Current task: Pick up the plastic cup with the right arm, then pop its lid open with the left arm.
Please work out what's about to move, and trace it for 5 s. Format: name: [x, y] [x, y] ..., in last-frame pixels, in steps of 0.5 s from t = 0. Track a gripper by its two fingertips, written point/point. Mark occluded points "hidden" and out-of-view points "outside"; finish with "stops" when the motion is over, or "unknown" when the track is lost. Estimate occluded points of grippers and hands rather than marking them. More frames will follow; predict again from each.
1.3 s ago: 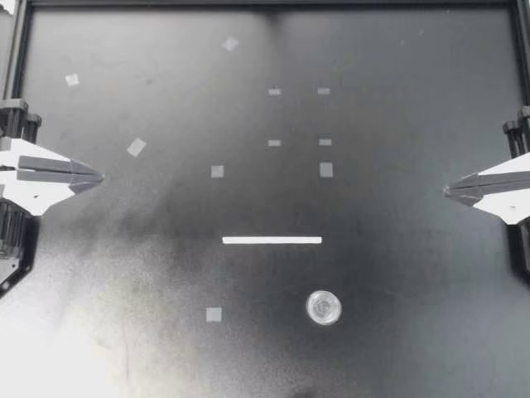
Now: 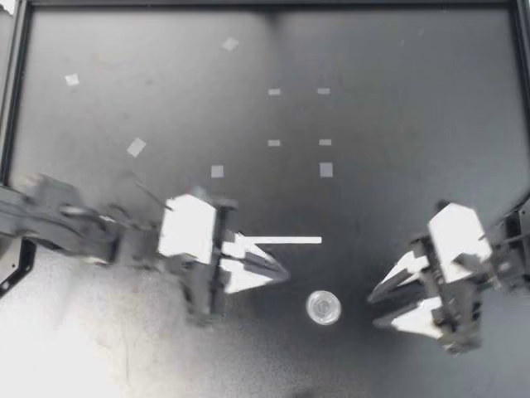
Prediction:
clear plastic cup: [323, 307] [323, 307] [323, 307] [323, 307] [322, 308] [319, 309] [319, 310] [319, 313] [319, 317] [322, 316] [327, 310]
clear plastic lid: [324, 308] [324, 308] [324, 308] [324, 308] [322, 308] [319, 309] [316, 309] [311, 312] [309, 317] [313, 316] [320, 311]
robot's left gripper: [273, 267]/[273, 269] [298, 285]/[298, 287] [306, 293]/[306, 294] [307, 299]/[307, 300] [310, 299]/[310, 301] [309, 300]/[309, 301] [308, 300]/[308, 302] [303, 299]/[302, 300] [303, 299]/[302, 300] [300, 297]/[300, 299] [305, 259]/[308, 302]
robot's right gripper: [386, 322]/[377, 286] [367, 328]/[363, 292] [352, 333]/[348, 291] [344, 331]/[341, 288] [334, 331]/[332, 288] [332, 332]/[330, 290] [328, 333]/[326, 291] [325, 334]/[323, 291] [324, 333]/[322, 295] [327, 324]/[326, 302] [341, 314]/[336, 291]

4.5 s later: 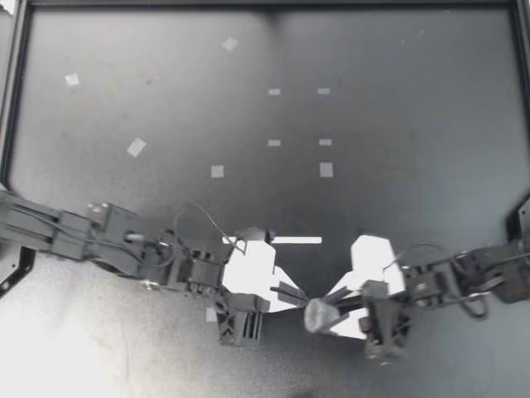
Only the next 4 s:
clear plastic cup: [322, 316] [327, 310] [331, 305] [332, 302] [333, 301] [332, 298] [331, 298] [337, 292] [345, 284]
clear plastic lid: [313, 316] [320, 311] [327, 305] [330, 303] [332, 301] [327, 304] [268, 334] [254, 343] [253, 345]
robot's left gripper: [300, 297]/[300, 299] [305, 259]/[308, 302] [308, 278]/[311, 289] [307, 285]/[310, 296] [306, 287]/[309, 298] [307, 287]/[308, 298] [305, 281]/[305, 303] [291, 266]/[286, 316] [291, 262]/[282, 318]
robot's right gripper: [327, 324]/[326, 302] [341, 314]/[336, 291] [339, 315]/[333, 290] [339, 315]/[333, 289] [337, 310]/[332, 285] [335, 310]/[331, 286] [336, 310]/[332, 287] [341, 305]/[335, 280] [346, 302]/[339, 275]

